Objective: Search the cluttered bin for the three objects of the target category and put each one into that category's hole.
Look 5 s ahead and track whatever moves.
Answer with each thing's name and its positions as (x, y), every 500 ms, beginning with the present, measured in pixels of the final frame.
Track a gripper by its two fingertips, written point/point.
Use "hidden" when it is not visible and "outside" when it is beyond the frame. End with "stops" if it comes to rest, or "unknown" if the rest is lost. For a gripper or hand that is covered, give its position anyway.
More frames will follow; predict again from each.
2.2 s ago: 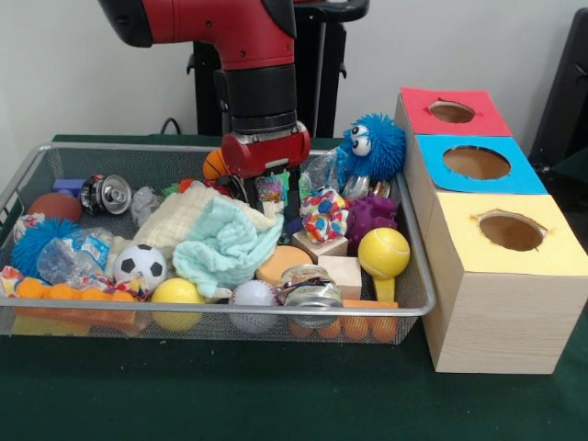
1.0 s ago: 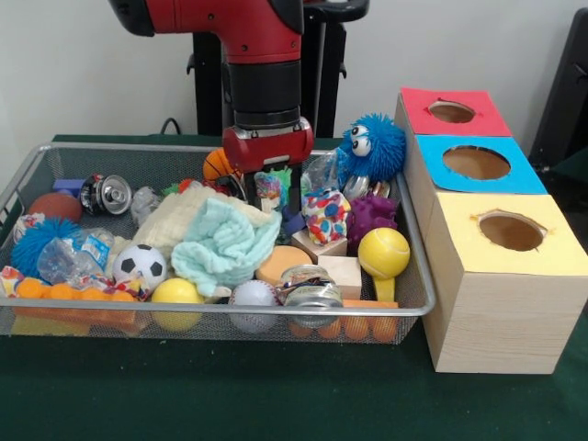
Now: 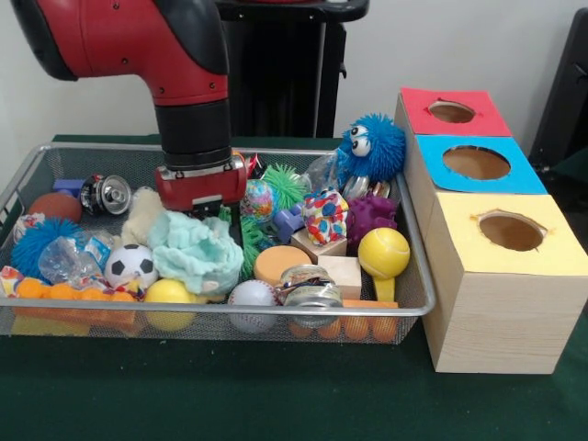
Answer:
mint green cloth: (196, 251) (186, 247) (165, 242) (142, 241) (150, 238) (156, 238) (156, 238) (156, 238) (156, 238) (156, 240) (154, 246)
cream cloth: (153, 224) (143, 224) (132, 224) (116, 219) stops
small soccer ball: (131, 269) (128, 269) (116, 271) (107, 270) (111, 268) (113, 268) stops
yellow plush duck: (200, 280) (194, 279) (188, 275) (181, 271) (183, 271) stops
gripper: (228, 253)/(197, 261) (205, 242)/(173, 249) (175, 239)/(142, 246) (154, 233)/(120, 239) (131, 195)/(95, 198) (133, 144)/(94, 145) (207, 149)/(169, 152) (267, 193)/(229, 198) (240, 226)/(200, 232) (184, 243)/(146, 249) (219, 268)/(187, 276)

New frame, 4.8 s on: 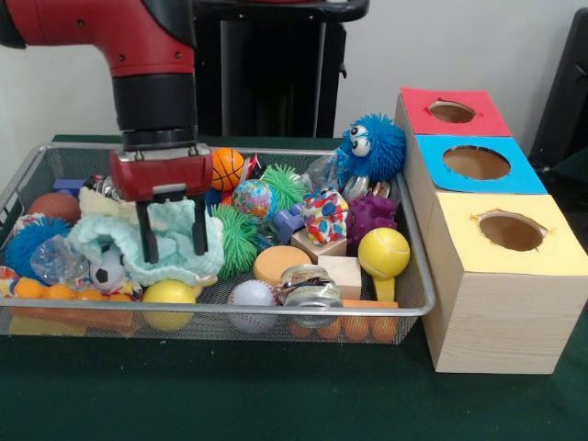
mint green cloth: (154, 243) (154, 249) (156, 250) (153, 240) (140, 225) (134, 215) (141, 230) (143, 232) (144, 232) (145, 237) (150, 233)
cream cloth: (116, 218) (117, 216) (112, 214) (86, 212) (67, 202) (61, 199) (61, 205) stops
small soccer ball: (113, 269) (120, 272) (127, 274) (141, 274) (144, 275) (172, 269) (176, 271) stops
smooth yellow ball: (168, 304) (174, 305) (183, 305) (183, 304) (184, 304) (191, 304) (199, 305) stops
globe ball: (254, 200) (255, 200) (257, 199) (243, 220) (234, 258) stops
green spiky ball: (227, 240) (227, 241) (223, 236) (207, 226) (198, 228) (198, 235) stops
yellow plush duck: (187, 272) hidden hidden hidden hidden (136, 248) hidden hidden hidden hidden hidden
gripper: (196, 259)/(161, 266) (245, 273)/(218, 281) (221, 269)/(194, 276) (198, 255)/(170, 261) (162, 234)/(129, 238) (147, 220)/(111, 224) (157, 216)/(120, 220) (163, 215)/(126, 219) (158, 220)/(122, 225) (161, 229)/(136, 234) (150, 230)/(150, 230)

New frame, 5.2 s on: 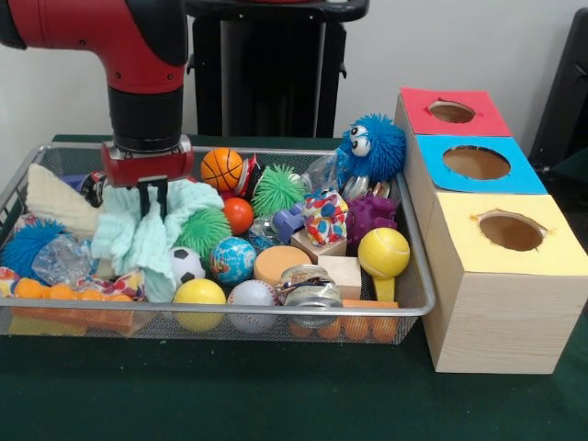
mint green cloth: (152, 232) (158, 224) (206, 209) (254, 200) (283, 199) (271, 223) stops
cream cloth: (64, 208) (68, 212) (76, 217) stops
gripper: (151, 229)/(151, 229) (161, 201)/(161, 201) (207, 168)/(207, 168) (263, 149)/(263, 149) (271, 166)/(271, 166) (276, 163)/(246, 166) (264, 160)/(233, 163) (221, 171)/(187, 173) (205, 202)/(168, 205) (198, 236)/(161, 241) (173, 262)/(138, 267)

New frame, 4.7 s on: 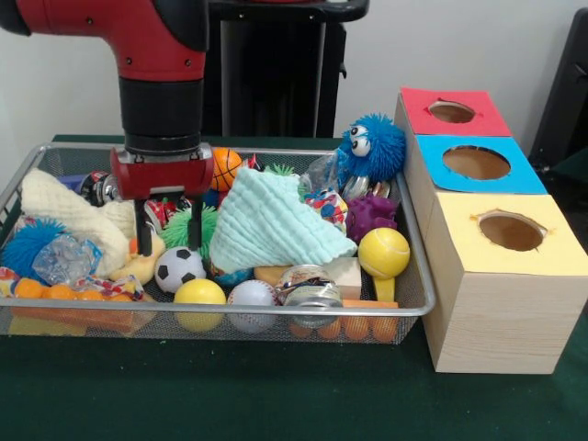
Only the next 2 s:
small soccer ball: (180, 270) (175, 274) (170, 276) stops
gripper: (187, 249)/(151, 253) (163, 267)/(128, 272) (152, 271)/(116, 276) stops

